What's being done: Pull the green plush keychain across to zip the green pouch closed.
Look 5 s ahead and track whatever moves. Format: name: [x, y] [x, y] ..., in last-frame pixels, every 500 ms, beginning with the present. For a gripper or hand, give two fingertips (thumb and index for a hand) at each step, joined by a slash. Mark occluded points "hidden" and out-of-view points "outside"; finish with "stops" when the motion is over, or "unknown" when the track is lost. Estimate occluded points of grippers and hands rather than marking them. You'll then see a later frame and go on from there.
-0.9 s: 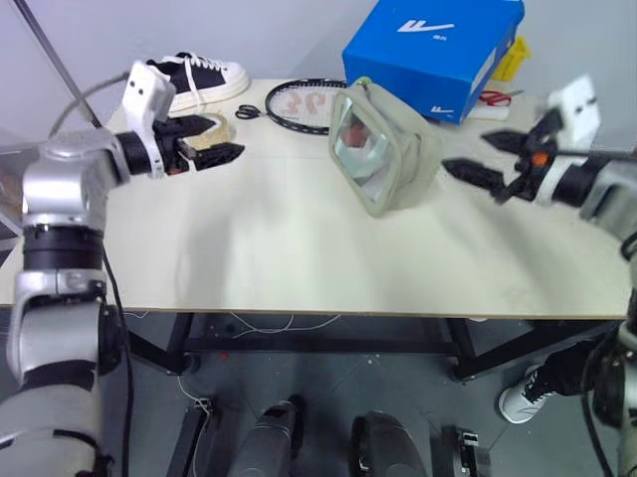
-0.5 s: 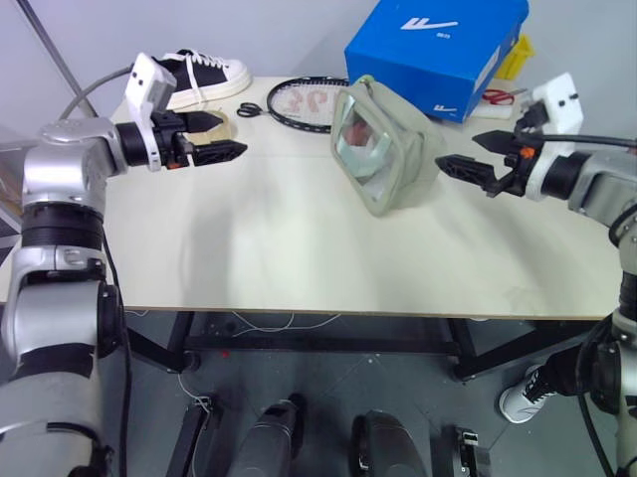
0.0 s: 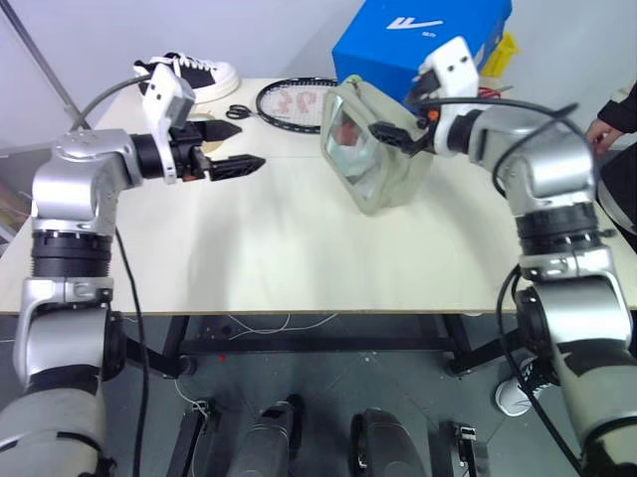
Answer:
green pouch with clear window: [376, 145] [374, 145] [331, 172] [323, 184] [320, 184] [316, 183] [316, 189] [311, 189] stops
green plush keychain: [352, 82] [349, 83] [268, 133] [253, 144] [252, 143] [249, 139] [239, 154] [233, 159] [232, 161] [232, 159] [234, 154]
left gripper: [266, 161]/[243, 129] [272, 174]/[245, 144] [249, 170]/[220, 142] [251, 171]/[222, 143] [256, 174]/[227, 145] [257, 175]/[228, 145] [257, 175]/[227, 147] [249, 172]/[220, 145] [234, 170]/[205, 148] [236, 171]/[208, 154] [239, 169]/[229, 162]
right gripper: [368, 127]/[404, 100] [362, 145]/[380, 120] [354, 172]/[366, 162] [355, 189]/[362, 161] [323, 178]/[332, 149] [315, 169]/[321, 155] [316, 178]/[320, 162] [356, 182]/[362, 161] [375, 181]/[381, 167] [373, 184]/[379, 175] [372, 184]/[377, 176]
human hand: [598, 152]/[586, 150] [592, 155]/[582, 160] [594, 153]/[584, 160] [595, 167]/[586, 170] [585, 174]/[578, 178] [579, 176]/[571, 177] [577, 173]/[570, 175] [577, 162]/[569, 166] [583, 173]/[574, 174] [589, 180]/[579, 181] [580, 167]/[571, 168]

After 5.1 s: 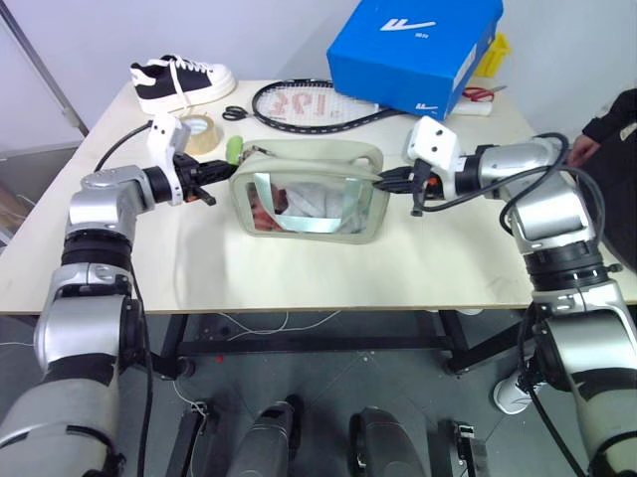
green plush keychain: [234, 153] [269, 115] [293, 139] [294, 140] [296, 137] [296, 140] [296, 143] [297, 143] [357, 91] hidden hidden
left gripper: [239, 168]/[233, 164] [269, 130]/[265, 125] [277, 157]/[258, 123] [267, 187]/[247, 156] [264, 176]/[260, 172] [268, 179]/[264, 175] [273, 181]/[269, 178] [274, 182]/[270, 179] [262, 176]/[258, 173] [262, 173]/[258, 170] [268, 174]/[264, 171]
right gripper: [372, 184]/[377, 176] [373, 182]/[378, 174] [372, 181]/[377, 173] [371, 182]/[376, 174] [372, 182]/[377, 174] [341, 162]/[345, 155] [310, 143]/[313, 136] [304, 142]/[308, 136] [367, 90]/[371, 83] [394, 129]/[396, 123] [388, 205]/[386, 198]
human hand: [577, 164]/[568, 165] [574, 162]/[562, 163] [586, 177]/[573, 176] [586, 176]/[576, 176] [572, 167]/[563, 168] [577, 174]/[568, 174] [582, 180]/[573, 180] [577, 179]/[568, 177] [587, 165]/[578, 164] [589, 171]/[580, 170] [580, 182]/[571, 179]

